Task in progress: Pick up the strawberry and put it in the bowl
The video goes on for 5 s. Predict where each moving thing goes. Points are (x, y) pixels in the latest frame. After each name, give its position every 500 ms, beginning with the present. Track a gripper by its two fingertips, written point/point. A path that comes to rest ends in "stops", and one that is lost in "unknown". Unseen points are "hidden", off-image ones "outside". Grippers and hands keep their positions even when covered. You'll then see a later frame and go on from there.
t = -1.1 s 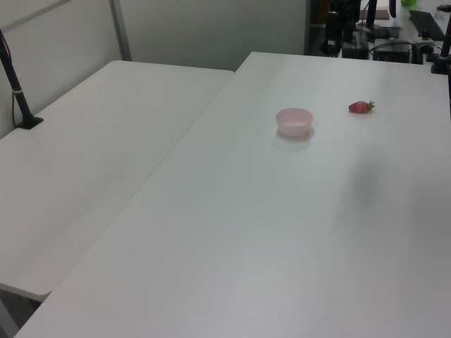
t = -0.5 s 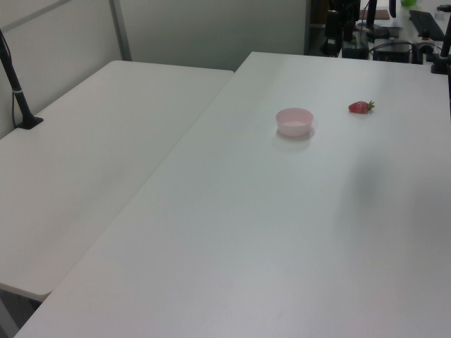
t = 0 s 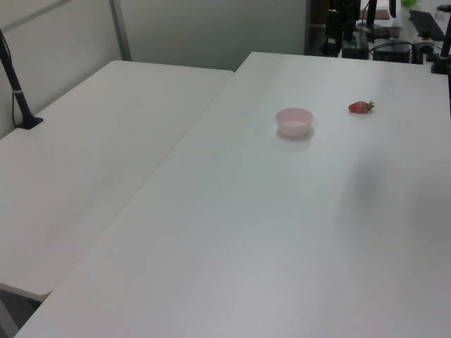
red strawberry: (361, 107) (361, 107) (361, 107) (361, 107) (361, 107) (360, 107) (354, 100) (319, 96) (291, 111) (289, 126) (290, 125)
robot gripper: (331, 53)/(347, 40) (336, 50)/(350, 38) (355, 51)/(366, 39) (359, 76)/(364, 64) (357, 107)/(359, 95) (358, 114)/(360, 105) (351, 105)/(354, 98) (316, 100)/(320, 93) (287, 113)/(293, 105) (285, 111)/(299, 97) (317, 64)/(333, 51)

